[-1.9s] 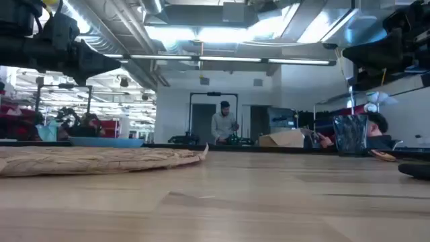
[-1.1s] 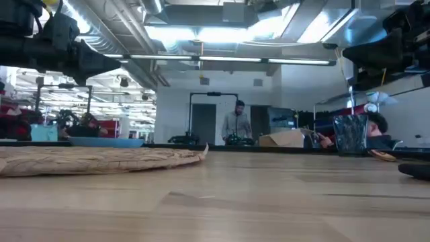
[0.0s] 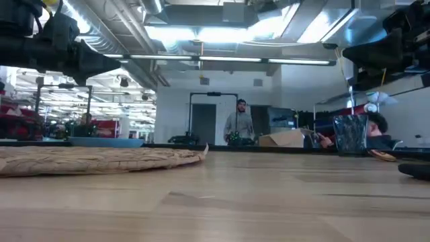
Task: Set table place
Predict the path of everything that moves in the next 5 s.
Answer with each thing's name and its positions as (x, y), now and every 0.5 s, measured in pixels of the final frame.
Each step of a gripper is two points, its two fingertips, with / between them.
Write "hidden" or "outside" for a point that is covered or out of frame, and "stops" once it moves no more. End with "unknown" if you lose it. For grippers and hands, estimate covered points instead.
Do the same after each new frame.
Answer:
round woven placemat: (93, 161) (93, 161) (93, 161) (93, 161) (93, 161) (93, 161) (93, 161) (93, 161) (130, 160) (167, 159) (184, 157)
left gripper: (121, 65)/(120, 63) (121, 65)/(120, 63) (121, 65)/(120, 63) (122, 57)/(120, 55) (118, 36)/(117, 34) (139, 41)/(146, 43) (150, 63)/(159, 66) (147, 113)/(146, 109) (179, 130)/(176, 127) (210, 147)/(207, 144) (213, 148)/(210, 147)
right gripper: (343, 54)/(344, 52) (343, 54)/(344, 52) (343, 54)/(344, 52) (343, 54)/(344, 52) (343, 54)/(344, 52) (343, 54)/(344, 52) (343, 54)/(344, 52) (343, 54)/(344, 52) (341, 45)/(342, 43) (339, 35)/(341, 34) outside

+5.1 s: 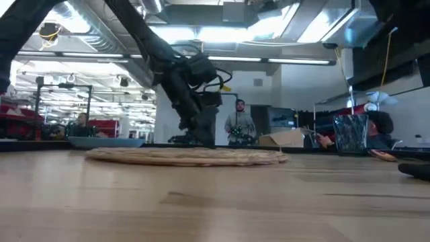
round woven placemat: (187, 157) (187, 157) (205, 156) (210, 156) stops
black cloth napkin: (418, 171) (418, 171) (418, 171) (418, 171) (418, 171) (418, 171) (418, 171) (418, 171) (400, 173) (392, 173) (386, 176)
left gripper: (212, 148)/(210, 147) (218, 134)/(216, 132) (232, 144)/(222, 142) (241, 109)/(204, 108) (222, 70)/(186, 74) (198, 76)/(167, 68) (173, 58)/(146, 54) (153, 60)/(126, 57) (149, 65)/(116, 63) (140, 73)/(106, 69) (126, 85)/(96, 75)
right gripper: outside (349, 1)/(352, 2) (350, 7)/(353, 8) (369, 24)/(370, 24) (418, 77)/(416, 75) (429, 109)/(425, 106) outside (429, 160)/(427, 157) (342, 150)/(340, 146) (332, 142)/(328, 139) (338, 154)/(334, 150)

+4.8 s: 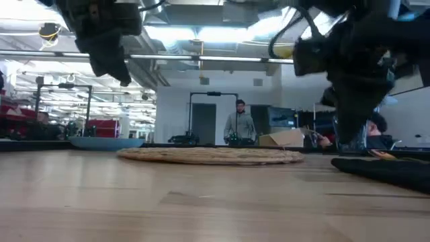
black cloth napkin: (392, 173) (376, 179) (374, 180) (371, 180) (367, 181) (351, 182) (332, 184) (328, 184) (336, 186) (351, 187) (377, 182)
left gripper: (127, 85)/(98, 75) (126, 85)/(94, 75) (126, 85)/(95, 75) (126, 85)/(95, 74) (126, 85)/(95, 74) (126, 85)/(95, 74) (126, 82)/(97, 73) (130, 76)/(100, 72) (131, 74)/(101, 72) (132, 74)/(102, 71) (134, 72)/(104, 70)
right gripper: (345, 143)/(341, 140) (327, 170)/(324, 165) outside outside outside (343, 165)/(340, 162) (325, 157)/(322, 154) (290, 131)/(305, 131) outside outside outside

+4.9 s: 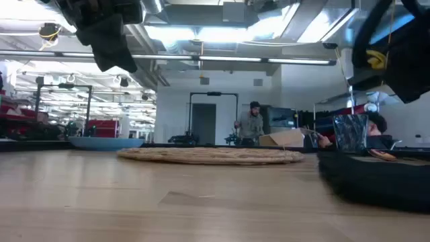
black cloth napkin: (378, 182) (373, 179) (368, 176) (363, 165) (356, 141) (349, 117) (344, 114) (340, 142) (336, 171) stops
left gripper: (134, 72)/(103, 71) (136, 71)/(107, 69) (138, 69)/(110, 68) (139, 69)/(112, 67) (139, 69)/(112, 67) (139, 69)/(112, 67) (137, 69)/(111, 68) (133, 71)/(106, 68) (128, 72)/(102, 69) (145, 53)/(115, 61) (175, 16)/(138, 44)
right gripper: outside outside outside outside outside outside outside outside (350, 130)/(353, 128) (325, 117)/(327, 116) (263, 104)/(265, 102)

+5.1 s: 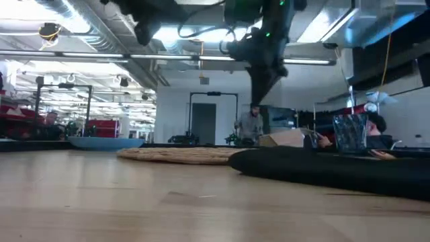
round woven placemat: (210, 156) (210, 156) (210, 156) (217, 155) (227, 154) (230, 154) stops
left gripper: (185, 17)/(144, 45) (203, 18)/(157, 46) (202, 19)/(156, 47) (201, 22)/(154, 49) (199, 28)/(152, 51) (198, 30)/(153, 52) (199, 31)/(154, 53) (199, 32)/(155, 53) (211, 27)/(169, 49) (233, 42)/(191, 56) (249, 73)/(207, 74)
right gripper: (255, 106)/(256, 104) (238, 109)/(239, 107) (243, 138)/(244, 136) (250, 150)/(252, 148) (259, 149)/(261, 148) (265, 132)/(267, 131) (271, 111)/(273, 109) (277, 89)/(278, 87) (300, 76)/(301, 74) (317, 75)/(319, 73) (324, 79)/(326, 77)

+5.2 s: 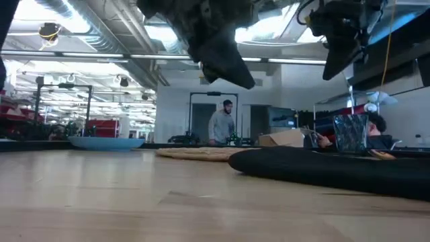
left gripper: (252, 86)/(210, 82) (276, 72)/(222, 80) (296, 70)/(233, 88) (304, 92)/(235, 105) (284, 120)/(222, 115) (269, 123)/(218, 113) (276, 74)/(226, 86) (292, 120)/(229, 116) (281, 148)/(223, 130) (262, 155)/(220, 139) (268, 91)/(217, 96)
right gripper: (325, 79)/(327, 78) (325, 79)/(327, 77) (325, 79)/(327, 77) (325, 79)/(327, 77) (325, 79)/(327, 77) (326, 80)/(328, 78) (329, 81)/(331, 79) (332, 82)/(334, 81) stops

